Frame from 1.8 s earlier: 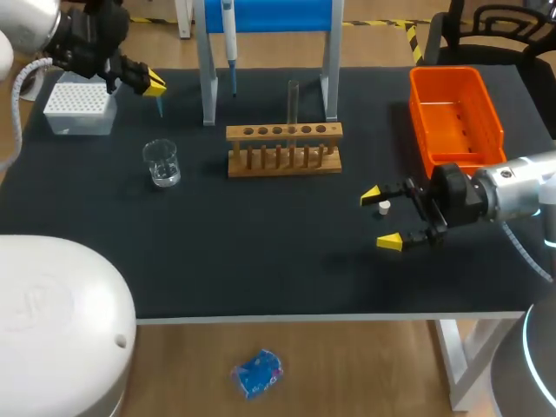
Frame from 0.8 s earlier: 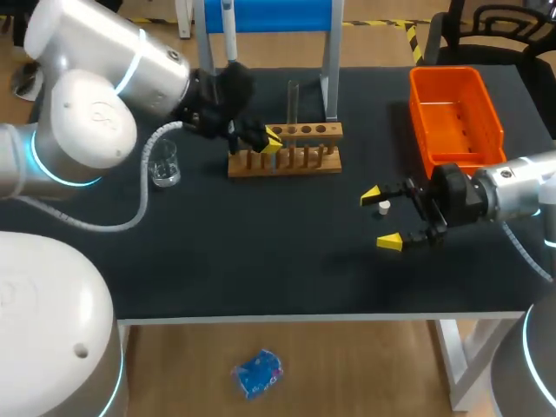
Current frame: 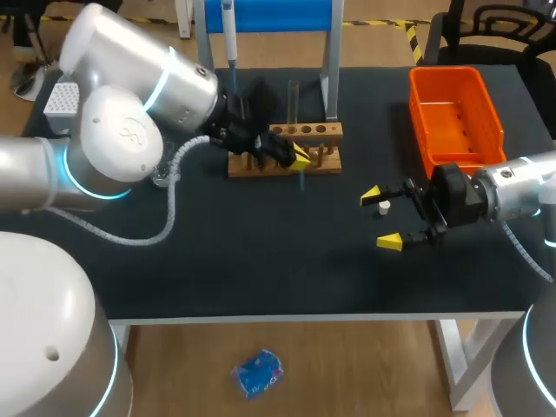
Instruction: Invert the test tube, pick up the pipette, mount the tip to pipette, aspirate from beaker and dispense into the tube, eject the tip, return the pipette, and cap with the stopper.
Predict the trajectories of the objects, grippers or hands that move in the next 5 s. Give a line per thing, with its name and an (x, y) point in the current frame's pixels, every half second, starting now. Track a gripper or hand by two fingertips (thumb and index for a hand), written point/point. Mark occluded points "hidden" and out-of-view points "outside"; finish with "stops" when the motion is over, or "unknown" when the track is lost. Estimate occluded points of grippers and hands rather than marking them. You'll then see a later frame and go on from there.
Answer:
blue pipette tip: (301, 177) (314, 189) (314, 189) (314, 189) (314, 189) (314, 188) (314, 188) (314, 187) (323, 190) (339, 197) (359, 205)
robot's left gripper: (308, 161)/(308, 163) (321, 173)/(322, 176) (322, 173)/(322, 175) (322, 173)/(322, 175) (322, 173)/(322, 175) (322, 173)/(322, 175) (321, 172)/(322, 174) (321, 171)/(322, 174) (310, 144)/(318, 168) (283, 112)/(298, 147) (283, 112)/(298, 146)
robot's right gripper: (373, 241)/(358, 205) (366, 233)/(353, 197) (338, 219)/(330, 182) (318, 214)/(312, 178) (303, 200)/(299, 179) (301, 195)/(298, 179) (300, 190)/(299, 184) (299, 189)/(299, 186) (302, 192)/(302, 190) (336, 210)/(335, 208) (345, 212)/(344, 209)

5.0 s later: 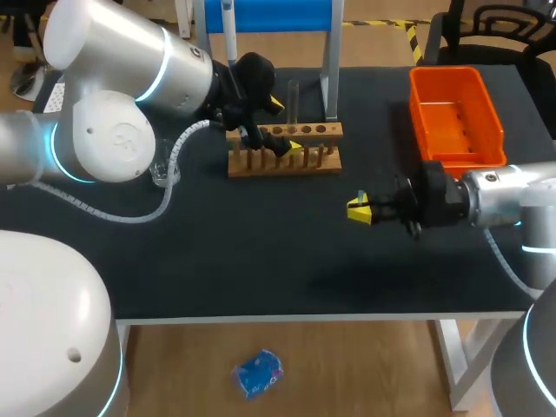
blue pipette tip: (359, 205) (395, 208) (405, 206) stops
robot's left gripper: (283, 112)/(298, 146) (243, 76)/(268, 105) (220, 50)/(254, 66) (215, 43)/(253, 50) (218, 46)/(257, 52) (213, 36)/(253, 39) (210, 27)/(250, 30) (213, 24)/(243, 25) (214, 19)/(242, 20) (217, 17)/(239, 18) (219, 17)/(237, 18)
robot's right gripper: (345, 212)/(344, 209) (379, 215)/(379, 212) (390, 214)/(390, 211) stops

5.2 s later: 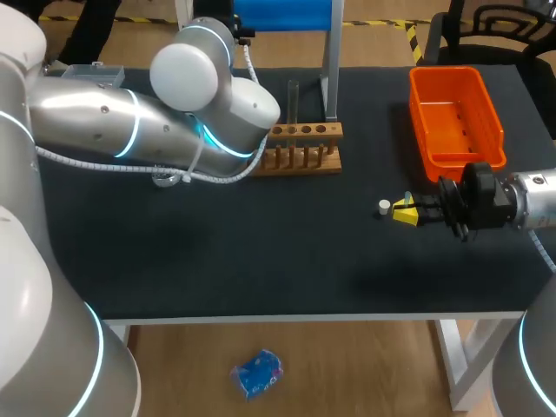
white and blue pipette: hidden hidden hidden hidden (244, 33) (265, 61) (285, 84) (299, 89) (307, 93) (328, 104) (333, 109)
robot's left gripper: (221, 17)/(232, 17) (221, 14)/(232, 15) (221, 2)/(233, 2) outside (241, 6)/(252, 8) (274, 35)/(284, 40) (294, 63)/(302, 71) (305, 65)/(312, 73) (315, 70)/(321, 78) (338, 83)/(344, 92) (341, 86)/(346, 95)

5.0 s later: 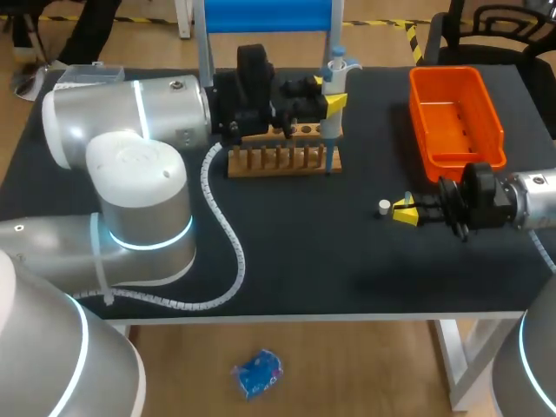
blue pipette tip: (405, 206) (395, 204) (364, 199) (349, 198) (341, 196) (333, 191) (324, 185) stops
robot's right gripper: (391, 214)/(390, 211) (381, 211)/(380, 209) (344, 206)/(343, 203) (337, 205)/(336, 202) (321, 204)/(320, 202) (308, 193)/(307, 191) stops

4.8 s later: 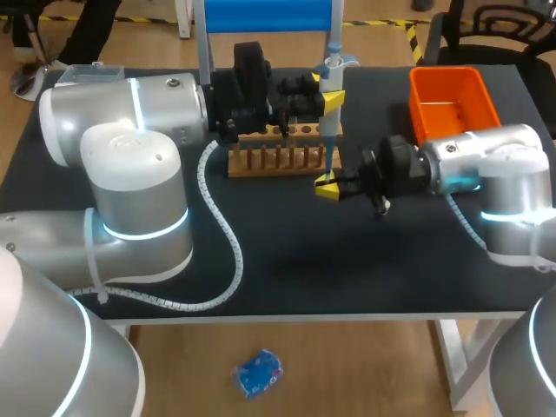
human hand: outside outside outside outside outside outside outside outside (65, 3)/(61, 12) (41, 12)/(35, 22) (47, 14)/(39, 25)
robot's right gripper: (313, 190)/(312, 187) (310, 191)/(309, 189) (309, 190)/(309, 188) (308, 190)/(307, 188) (310, 189)/(309, 186) (311, 188)/(310, 185) (310, 188)/(310, 185) (310, 186)/(310, 183) (309, 182)/(308, 179) stops

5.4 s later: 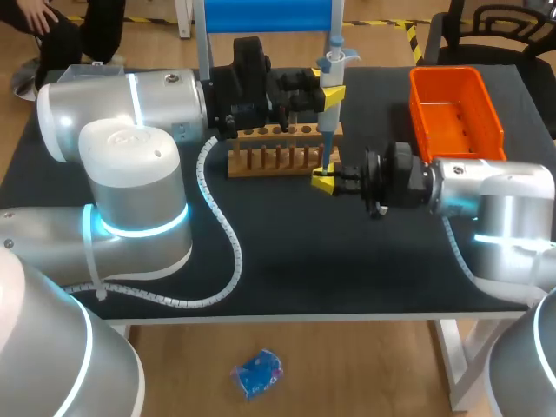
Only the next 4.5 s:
blue pipette tip: (324, 174) (324, 175) (295, 171) (267, 164) (241, 152) (214, 146) (187, 144) (166, 135) (157, 132) (153, 130)
white and blue pipette: (331, 101) (329, 109) (299, 100) (268, 92) (237, 82) (206, 77) (177, 75) (154, 66) (143, 64) (138, 62)
robot's left gripper: (339, 80)/(344, 90) (338, 85)/(343, 95) (307, 67)/(314, 76) (279, 72)/(287, 81) (262, 60)/(269, 69) (200, 50)/(206, 59) (186, 53)/(191, 63) (152, 39)/(157, 48) (144, 40)/(149, 49) (140, 37)/(145, 46)
robot's right gripper: (309, 178)/(309, 175) (315, 192)/(314, 171) (335, 213)/(326, 180) (337, 211)/(326, 179) (324, 204)/(317, 171) (285, 204)/(286, 169) (283, 204)/(287, 169) (246, 196)/(257, 162) (214, 193)/(228, 160) (198, 195)/(214, 164)

